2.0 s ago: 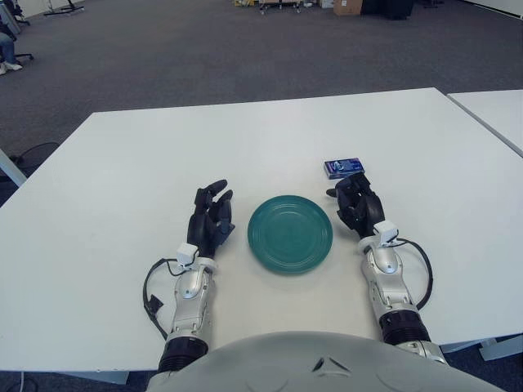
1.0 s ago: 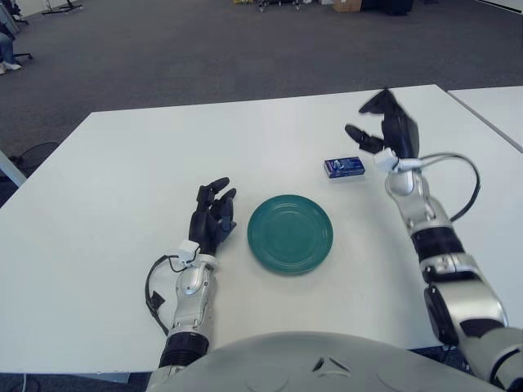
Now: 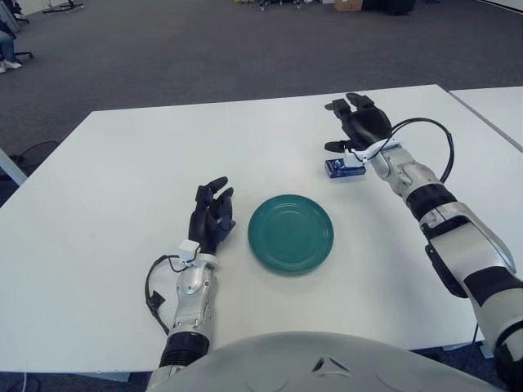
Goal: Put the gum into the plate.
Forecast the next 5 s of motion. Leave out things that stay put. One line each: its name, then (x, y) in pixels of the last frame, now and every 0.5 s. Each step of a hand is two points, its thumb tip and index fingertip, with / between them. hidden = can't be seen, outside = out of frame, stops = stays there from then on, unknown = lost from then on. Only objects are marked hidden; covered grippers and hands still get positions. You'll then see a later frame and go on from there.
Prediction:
blue gum pack: (345, 168) (345, 168) (345, 168) (345, 168) (346, 168) (348, 170) (356, 174) (358, 176) stops
right robot hand: (325, 146)/(325, 107) (325, 165)/(323, 129) (326, 182)/(325, 147) (327, 188)/(327, 155) (328, 188)/(329, 159) (330, 189)/(331, 161) (340, 189)/(341, 164) (342, 190)/(344, 164) stops

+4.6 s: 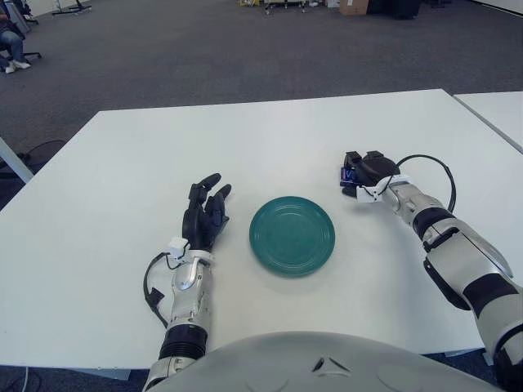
blue gum pack: (360, 177) (360, 178) (357, 172) (351, 157) (339, 145) (308, 154) (288, 194) (288, 220) (288, 231) (283, 235) (280, 234)
left robot hand: (228, 218)/(220, 176) (227, 218)/(219, 176) (227, 218)/(219, 176) (226, 219)/(217, 176) (225, 219)/(217, 176) (225, 218)/(216, 176) (224, 216)/(214, 175) (221, 216)/(211, 174) (222, 216)/(212, 175) (221, 216)/(210, 176) (215, 217)/(205, 175)
right robot hand: (342, 191)/(346, 165) (342, 191)/(346, 165) (340, 185)/(343, 160) (336, 171)/(338, 144) (327, 161)/(326, 133) (303, 174)/(290, 142) (293, 214)/(266, 183) (298, 236)/(257, 208) (300, 244)/(258, 220) (294, 250)/(255, 222) (288, 251)/(254, 221)

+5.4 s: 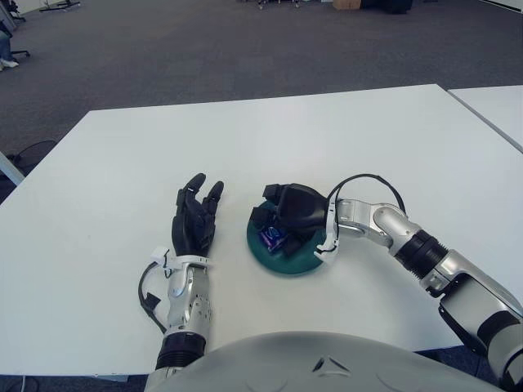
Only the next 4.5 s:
left robot hand: (213, 217)/(203, 175) (215, 217)/(205, 175) (217, 217)/(207, 175) (220, 219)/(211, 174) (224, 220)/(214, 174) (228, 221)/(218, 174) (228, 225)/(218, 177) (229, 228)/(217, 180) stops
right robot hand: (287, 253)/(256, 224) (289, 252)/(258, 225) (295, 241)/(255, 214) (301, 226)/(270, 193) (307, 211)/(285, 173) (313, 196)/(300, 152) (334, 199)/(335, 152) (352, 202)/(365, 152) (352, 201)/(371, 154) (351, 199)/(370, 155)

